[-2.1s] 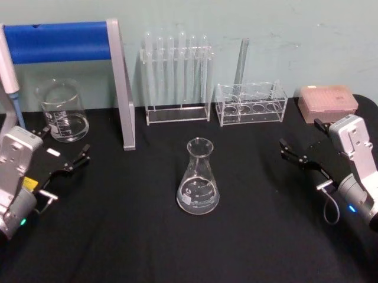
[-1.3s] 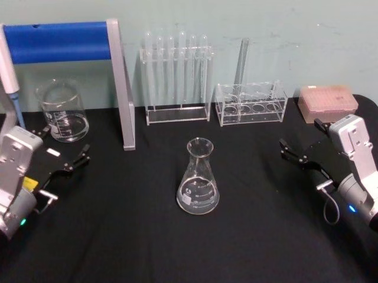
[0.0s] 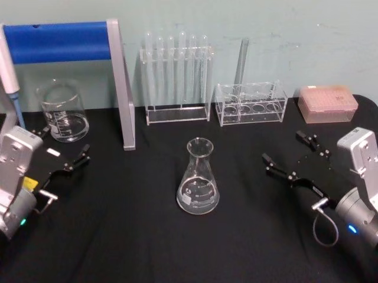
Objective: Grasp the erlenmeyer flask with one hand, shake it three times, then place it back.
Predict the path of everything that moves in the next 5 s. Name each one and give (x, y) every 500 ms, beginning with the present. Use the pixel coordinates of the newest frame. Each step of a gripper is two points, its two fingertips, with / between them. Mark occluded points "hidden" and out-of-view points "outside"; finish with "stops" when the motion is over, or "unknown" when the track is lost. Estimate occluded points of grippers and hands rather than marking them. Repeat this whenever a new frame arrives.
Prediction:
glass erlenmeyer flask: (198, 179) (198, 179) (198, 179) (198, 179) (198, 179) (198, 179) (198, 179) (198, 179) (200, 177) (206, 162) (213, 144)
robot's right gripper: (267, 156)/(299, 134) (244, 171)/(274, 148) (219, 177)/(247, 152) (204, 173)/(230, 148) (191, 170)/(217, 145) (184, 165)/(209, 141) (183, 165)/(209, 141) (186, 161)/(206, 143) (191, 157)/(202, 146) (200, 141)/(212, 130) (206, 117)/(220, 107)

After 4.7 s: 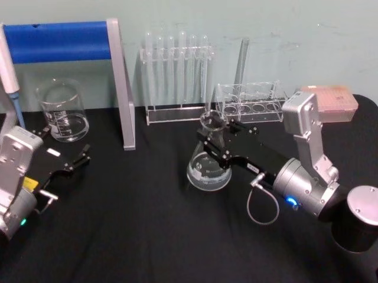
glass erlenmeyer flask: (210, 153) (216, 137) (216, 137) (186, 153) (157, 169) (146, 175) (190, 151) (247, 119) (264, 114) (240, 125) (188, 145)
robot's right gripper: (202, 131)/(215, 120) (208, 114)/(222, 103) (208, 113)/(222, 103) (183, 125)/(197, 114) (142, 147)/(155, 133) (124, 160)/(137, 144) (174, 126)/(188, 113) (242, 95)/(258, 86) (272, 87)/(289, 80) (234, 94)/(250, 85) (171, 120)/(185, 108)

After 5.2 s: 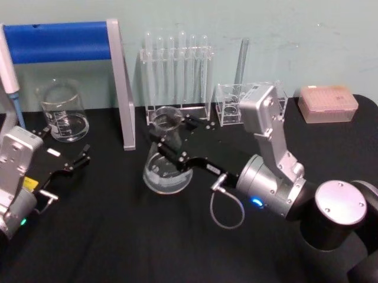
glass erlenmeyer flask: (168, 153) (170, 154) (193, 142) (246, 118) (261, 114) (233, 123) (194, 140) (170, 153) (173, 154) (221, 127) (262, 112)
robot's right gripper: (156, 130)/(169, 116) (137, 148)/(150, 132) (182, 118)/(196, 106) (243, 91)/(258, 83) (277, 84)/(293, 78) (242, 93)/(257, 85) (180, 117)/(194, 105) (148, 139)/(162, 125) (157, 132)/(171, 118) (213, 102)/(228, 92) (262, 86)/(278, 78)

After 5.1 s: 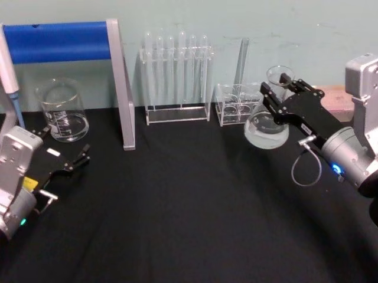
glass erlenmeyer flask: (270, 110) (251, 118) (231, 125) (210, 134) (206, 140) (203, 154) (200, 166) (198, 174) (197, 178) stops
robot's right gripper: (267, 85)/(283, 78) (263, 87)/(279, 80) (231, 98)/(246, 89) (202, 110)/(217, 100) (199, 117)/(213, 106) (194, 132)/(208, 122) (193, 143)/(206, 134) (190, 152)/(203, 142) (189, 156)/(201, 146) (188, 158)/(200, 148) (186, 160)/(202, 147)

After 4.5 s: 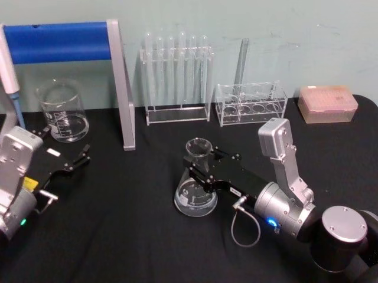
robot's right gripper: (188, 158)/(200, 148) (186, 160)/(202, 147) (181, 165)/(209, 143) (182, 170)/(208, 146) (200, 183)/(225, 158) (230, 178)/(256, 153) (265, 130)/(299, 114) (267, 125)/(302, 109) (265, 132)/(298, 115) stops

